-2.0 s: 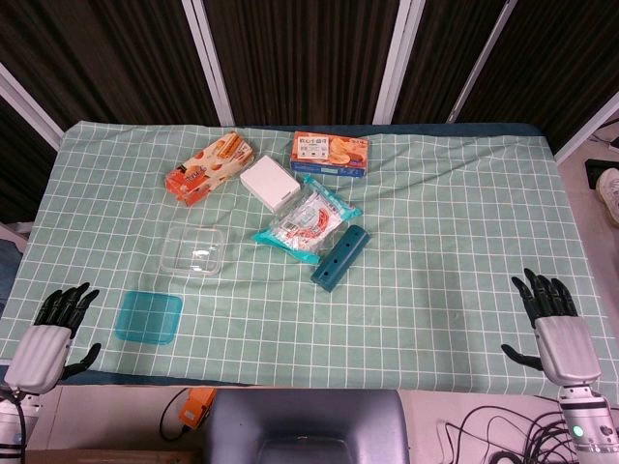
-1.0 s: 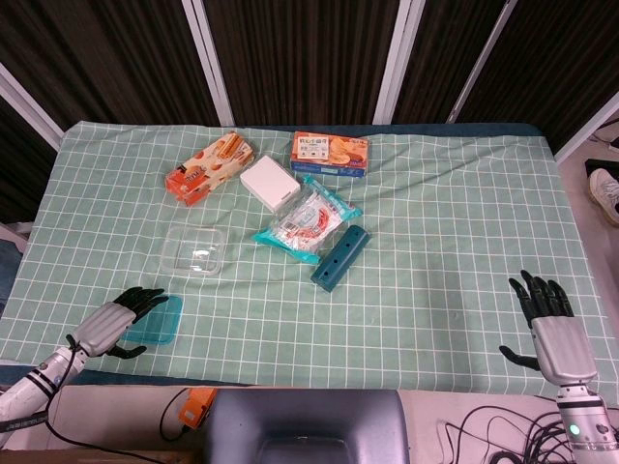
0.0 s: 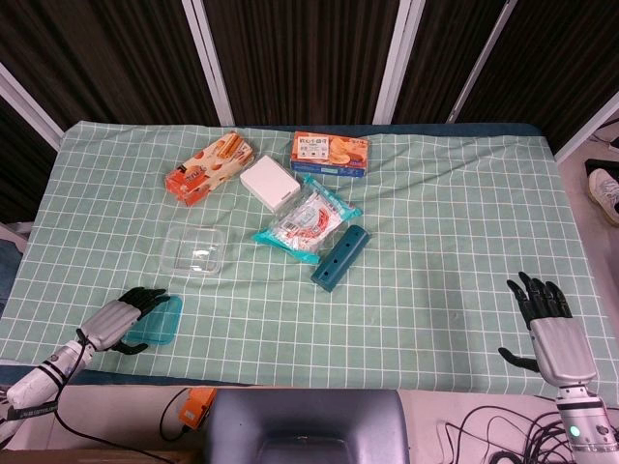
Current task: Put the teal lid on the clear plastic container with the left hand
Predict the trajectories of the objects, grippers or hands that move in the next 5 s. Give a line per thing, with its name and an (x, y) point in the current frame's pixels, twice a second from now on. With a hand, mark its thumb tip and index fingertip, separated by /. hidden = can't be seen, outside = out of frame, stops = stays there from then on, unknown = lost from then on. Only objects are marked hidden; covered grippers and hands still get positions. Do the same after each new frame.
teal plastic lid: (149, 317) (149, 317) (149, 317) (148, 316) (143, 310) (157, 284) (178, 247) (188, 244) (190, 249) stops
left robot hand: (148, 345)/(170, 298) (150, 344)/(173, 297) (151, 344)/(173, 297) (151, 343)/(171, 294) (145, 338)/(166, 287) (158, 312)/(177, 257) (177, 274)/(196, 221) (186, 270)/(206, 220) (187, 274)/(208, 225) (191, 274)/(212, 225) (192, 274)/(214, 226)

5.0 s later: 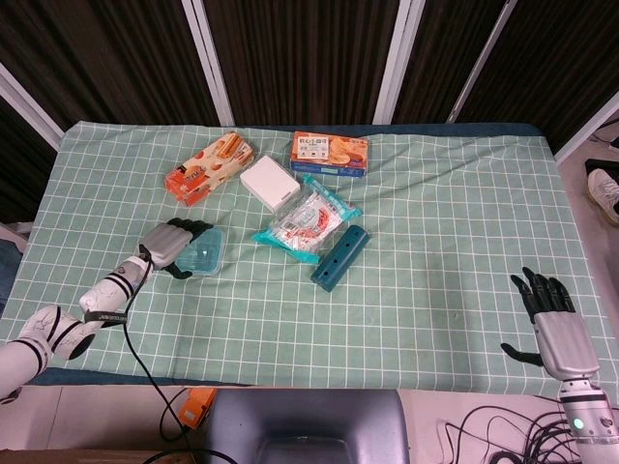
left robot hand: (192, 274)/(214, 226) (194, 274)/(217, 226) (194, 272)/(215, 227) (192, 275)/(213, 229) (190, 279)/(212, 234) (188, 282)/(211, 237) (190, 284)/(214, 238) (185, 297)/(210, 250) stops

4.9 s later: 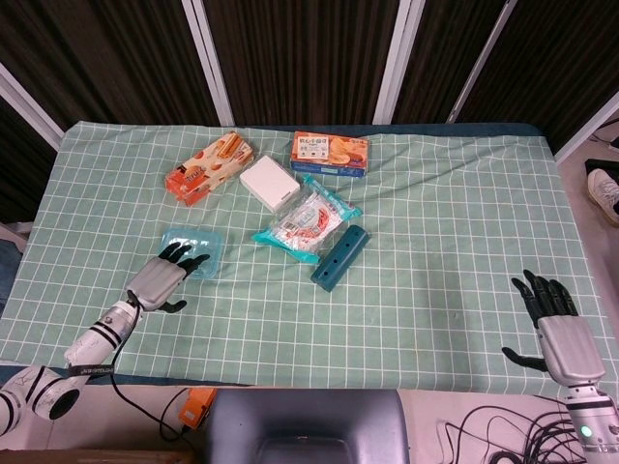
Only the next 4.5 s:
left robot hand: (187, 303)/(210, 256) (171, 290)/(190, 240) (165, 296)/(181, 247) (166, 297)/(184, 247) (166, 296)/(183, 247) (168, 296)/(184, 247) (170, 296)/(186, 248) (166, 300)/(181, 251) (137, 314)/(139, 261) (120, 322)/(114, 267)

